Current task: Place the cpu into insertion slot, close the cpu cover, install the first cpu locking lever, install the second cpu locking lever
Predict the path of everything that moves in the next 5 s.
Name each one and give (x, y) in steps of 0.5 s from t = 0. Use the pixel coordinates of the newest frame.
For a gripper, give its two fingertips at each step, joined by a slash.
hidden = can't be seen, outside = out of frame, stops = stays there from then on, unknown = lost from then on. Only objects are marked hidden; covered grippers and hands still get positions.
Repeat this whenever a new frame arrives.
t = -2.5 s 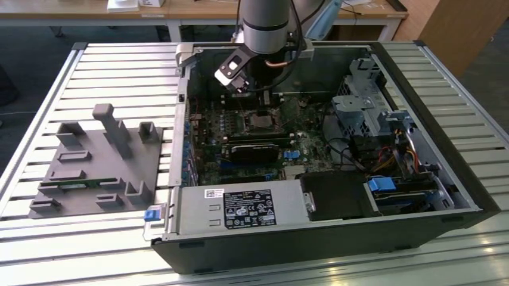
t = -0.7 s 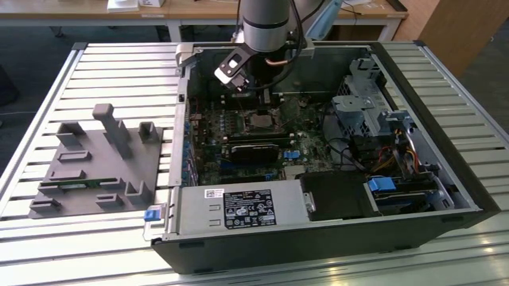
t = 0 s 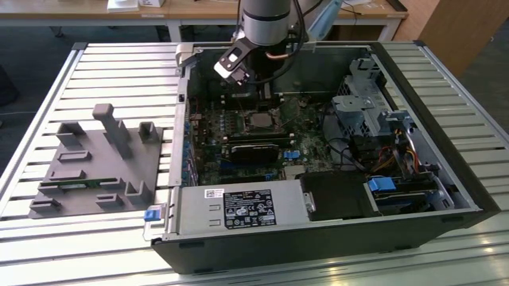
gripper: (263, 114)/(262, 114) (263, 111)/(263, 110) (263, 110)/(263, 110) (263, 112)/(263, 112) (266, 114)/(265, 113) (269, 112)/(269, 112) (269, 107)/(269, 106) (272, 106)/(272, 106) (277, 106)/(277, 106) stops

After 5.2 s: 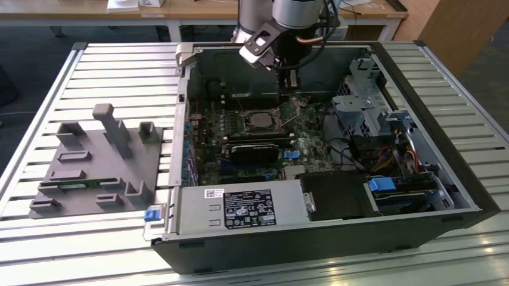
gripper: (282, 105)/(282, 105) (285, 105)/(285, 105) (288, 105)/(287, 105) (290, 105)/(290, 105) (291, 105)/(291, 105) (294, 106)/(294, 105) (296, 106)/(296, 106) (298, 106)/(298, 105) (300, 105)/(300, 105) stops

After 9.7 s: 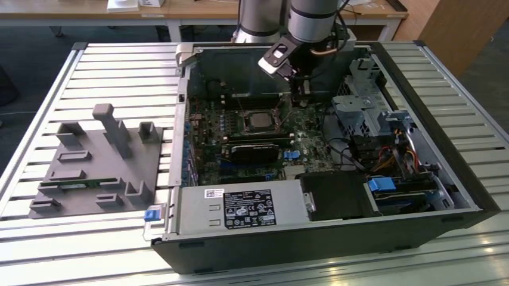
metal cpu locking lever: (285, 118) (284, 117) (283, 117) (281, 117) (280, 117) (278, 117) (276, 117) (274, 118) stops
gripper: (293, 110)/(293, 110) (291, 110)/(291, 110) (287, 110)/(287, 110) (286, 111)/(286, 110) (283, 111)/(283, 111) (280, 112)/(280, 112) (275, 114)/(275, 114) (272, 116)/(272, 116) (270, 117)/(270, 117) (269, 119)/(269, 119) (265, 120)/(265, 120)

